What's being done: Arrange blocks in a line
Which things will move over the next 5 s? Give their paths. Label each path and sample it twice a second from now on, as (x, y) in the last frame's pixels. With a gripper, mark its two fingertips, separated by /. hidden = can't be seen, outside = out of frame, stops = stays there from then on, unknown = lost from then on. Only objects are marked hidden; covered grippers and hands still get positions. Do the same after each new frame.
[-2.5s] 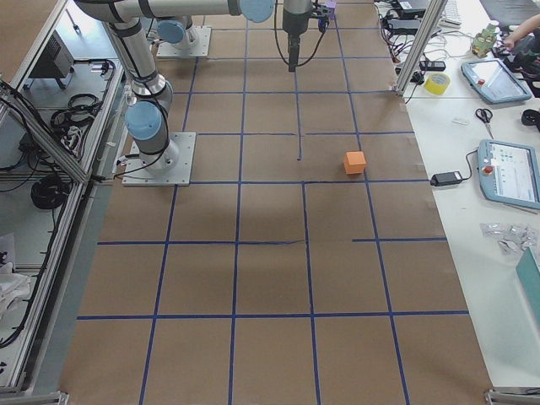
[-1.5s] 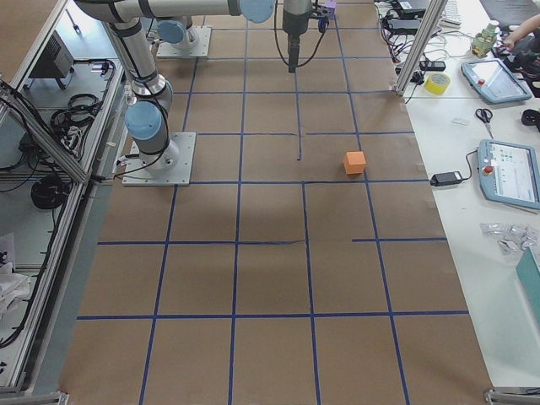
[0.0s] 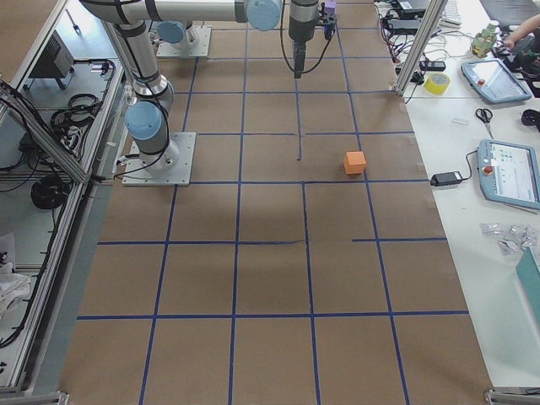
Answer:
orange block: (354, 163) (354, 163) (354, 163) (354, 163) (355, 162) (357, 159) (360, 156) (352, 123) (344, 94) (339, 80) (337, 81)
robot's right gripper: (297, 61)/(297, 78) (312, 88)/(316, 106) (337, 121)/(346, 138) (348, 139)/(357, 155) (350, 152)/(360, 168) (351, 158)/(359, 173) (358, 157)/(363, 168) (353, 120)/(355, 130) (340, 89)/(340, 98) (338, 77)/(339, 86) (336, 78)/(338, 86)

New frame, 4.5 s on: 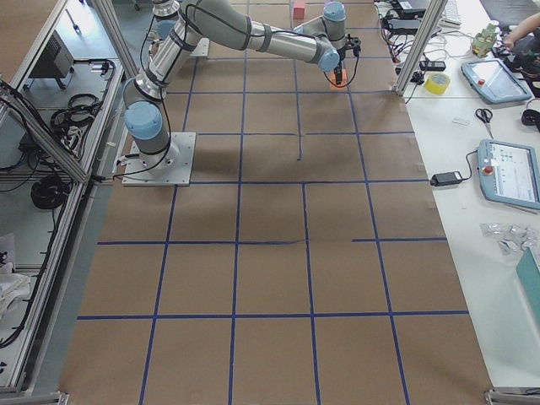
robot's left gripper: outside outside outside outside outside outside (318, 23)/(315, 34) (324, 54)/(322, 65) (324, 70)/(322, 81) (324, 79)/(322, 90) (327, 85)/(327, 88)
robot's right gripper: (338, 77)/(339, 85) (336, 78)/(338, 86) (336, 77)/(337, 88) (332, 68)/(334, 81) (331, 60)/(334, 74) (323, 66)/(330, 80) (305, 83)/(311, 99) (308, 82)/(314, 97) (309, 80)/(315, 95) (307, 76)/(313, 91) (297, 72)/(302, 88)

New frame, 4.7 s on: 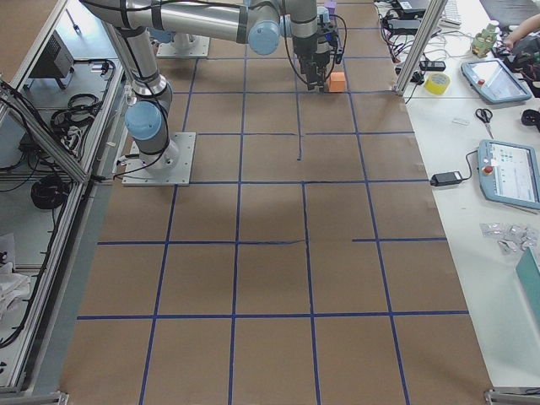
robot's left gripper: (324, 83)/(322, 91) (329, 86)/(329, 86) (332, 84)/(332, 85) (335, 77)/(335, 86) (335, 75)/(334, 86) (342, 69)/(342, 80) (350, 64)/(350, 74) (353, 61)/(354, 70) (350, 61)/(356, 69) (341, 68)/(351, 75) (344, 67)/(354, 74)
robot's right gripper: (304, 75)/(311, 90) (289, 70)/(294, 86) (271, 62)/(274, 79) (265, 61)/(268, 77) (265, 61)/(267, 78) (266, 60)/(268, 78) (267, 59)/(269, 77) (268, 60)/(270, 77) (272, 59)/(274, 77) stops

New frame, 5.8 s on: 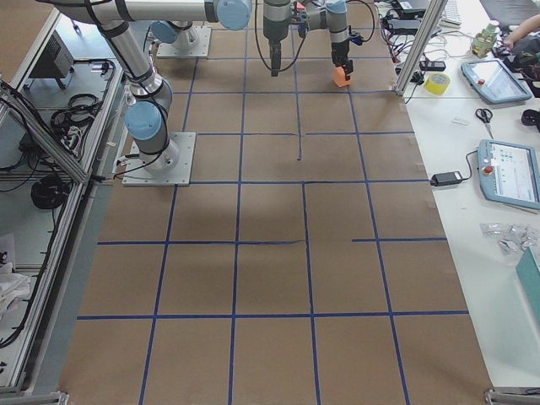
orange block: (341, 77) (335, 49) (330, 22) (324, 6) (318, 2) (316, 3) (316, 6) (312, 10) stops
robot's left gripper: (340, 73)/(349, 80) (340, 62)/(345, 67) (333, 24)/(336, 29) outside outside outside/(317, 4) (319, 6)/(318, 10) (315, 9)/(315, 13) (312, 11)/(312, 15) (311, 9)/(311, 15) outside

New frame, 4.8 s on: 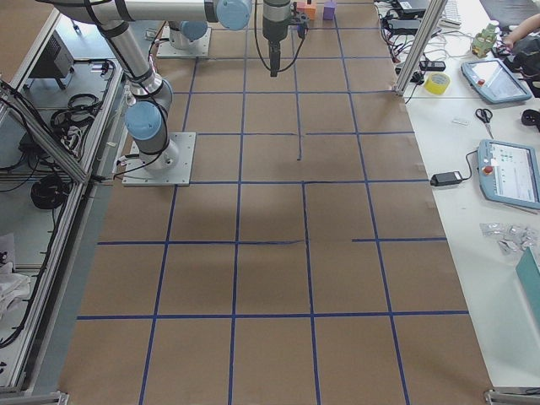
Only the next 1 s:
robot's left gripper: outside/(310, 6) outside outside

